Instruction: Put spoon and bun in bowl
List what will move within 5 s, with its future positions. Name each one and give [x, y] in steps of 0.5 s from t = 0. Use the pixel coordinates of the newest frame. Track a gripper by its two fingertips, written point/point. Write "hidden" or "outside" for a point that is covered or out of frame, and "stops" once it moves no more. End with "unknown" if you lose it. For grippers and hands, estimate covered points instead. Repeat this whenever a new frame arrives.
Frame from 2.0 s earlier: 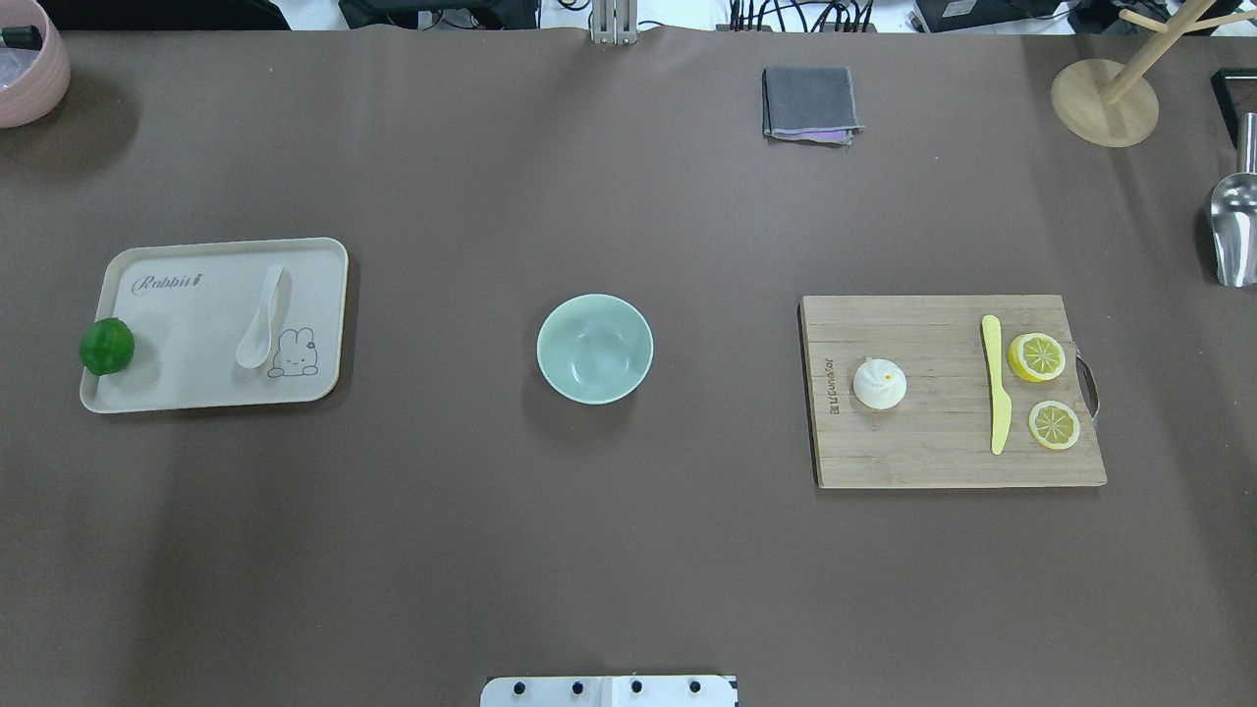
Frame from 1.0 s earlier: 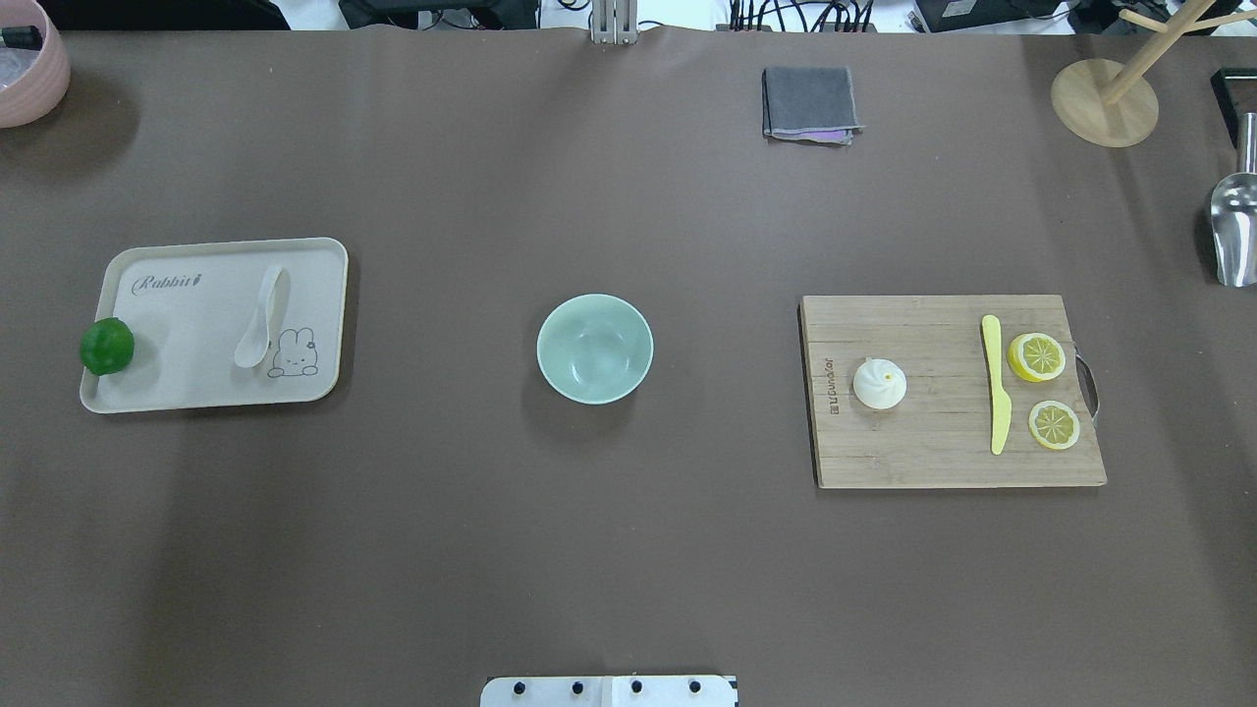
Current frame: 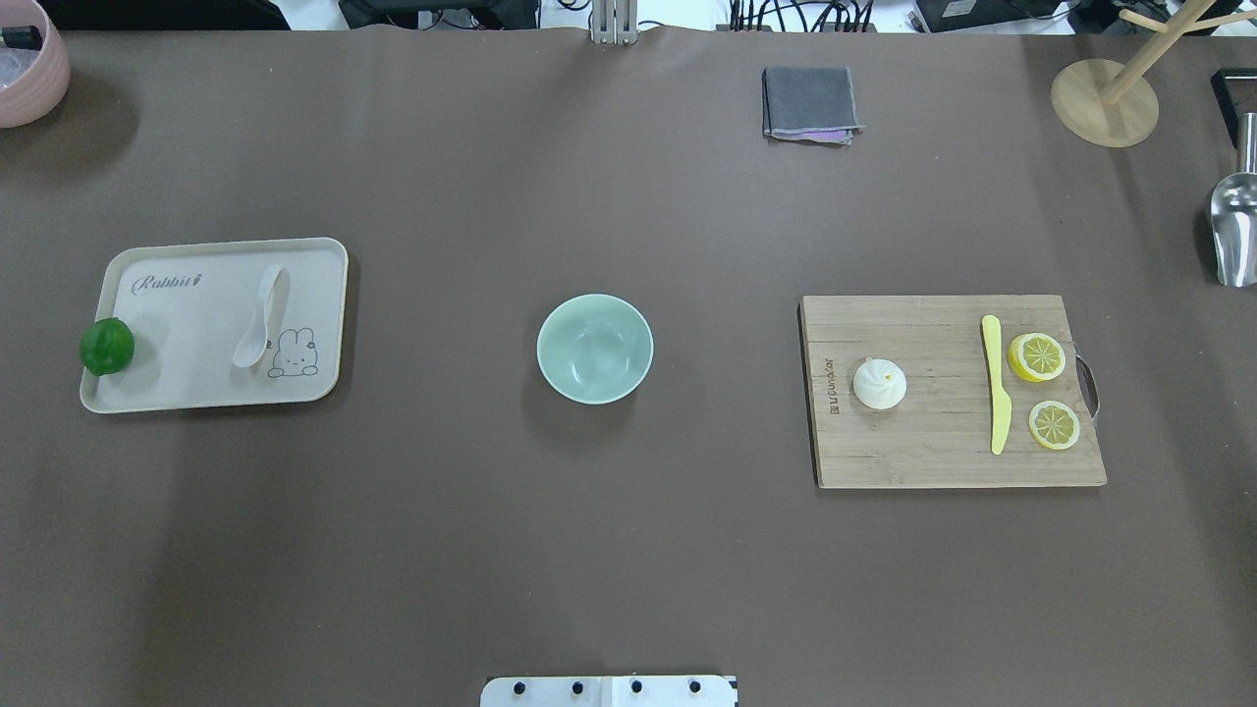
white soup spoon: [259, 324] [259, 324] [259, 324] [259, 324] [259, 324] [259, 324] [259, 324] [282, 308] [377, 301] [500, 321] [573, 328]
robot's left gripper: outside outside outside [15, 256]/[85, 264] [169, 270]/[235, 277] [235, 290]/[289, 298] [255, 306]/[279, 310] [279, 296]/[291, 298] [387, 269]/[400, 269] [527, 289]/[540, 288] [573, 295]/[586, 294]
robot's right gripper: outside outside outside [1202, 289]/outside [1087, 295]/[1154, 287] [1020, 308]/[1084, 298] [997, 307]/[1061, 297] [982, 309]/[1046, 299] [936, 332]/[1002, 323] [916, 359]/[982, 348] [881, 386]/[948, 377]

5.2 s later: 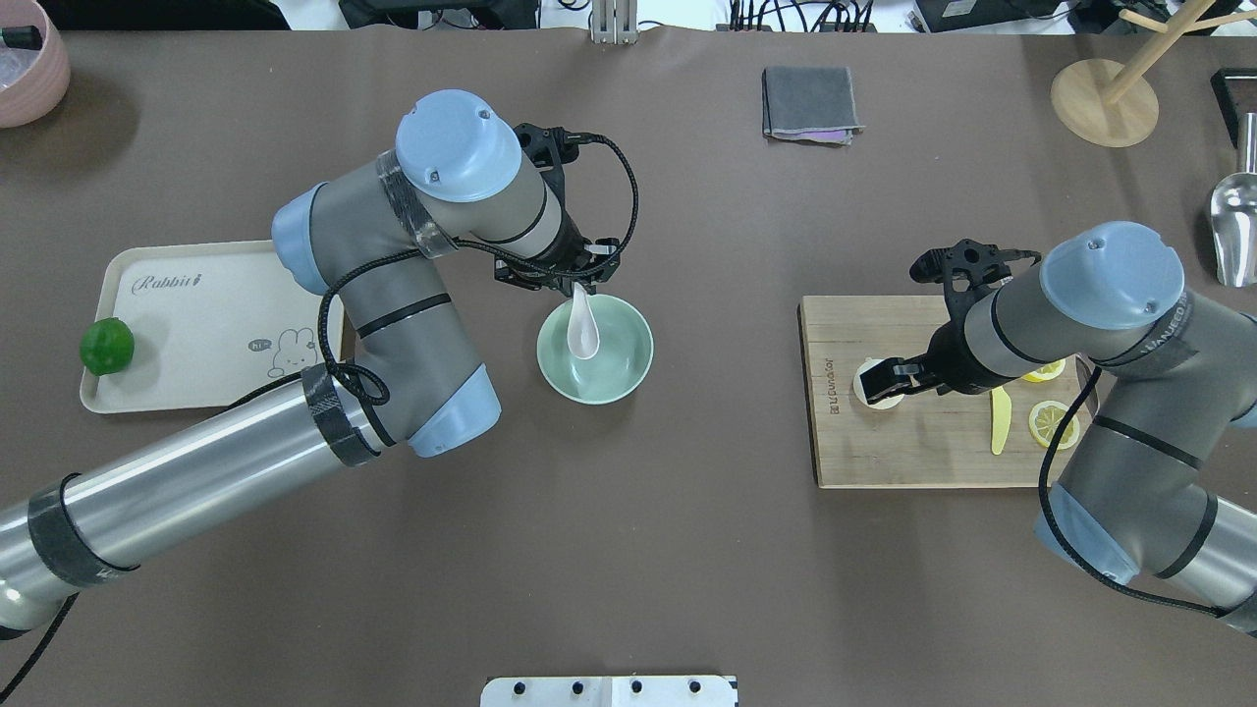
white steamed bun: [880, 383] [880, 383] [876, 382] [818, 378] [707, 373] [596, 367] [606, 374] stops
robot's left gripper: [574, 291]/[589, 290] [546, 264]/[609, 256] [524, 232]/[597, 221] [493, 210]/[567, 198] [310, 185]/[379, 185] [207, 180]/[272, 187] [188, 181]/[254, 188] [81, 163]/[148, 178] outside outside outside
robot's right gripper: [873, 394]/[939, 385] [870, 393]/[924, 385] [866, 383]/[906, 377] [866, 377]/[878, 375] [728, 371]/[741, 372] [597, 363]/[606, 364] [625, 327]/[681, 338] [813, 288]/[889, 296] [1038, 288]/[1115, 284] [1173, 299]/[1250, 286] [1236, 295]/outside

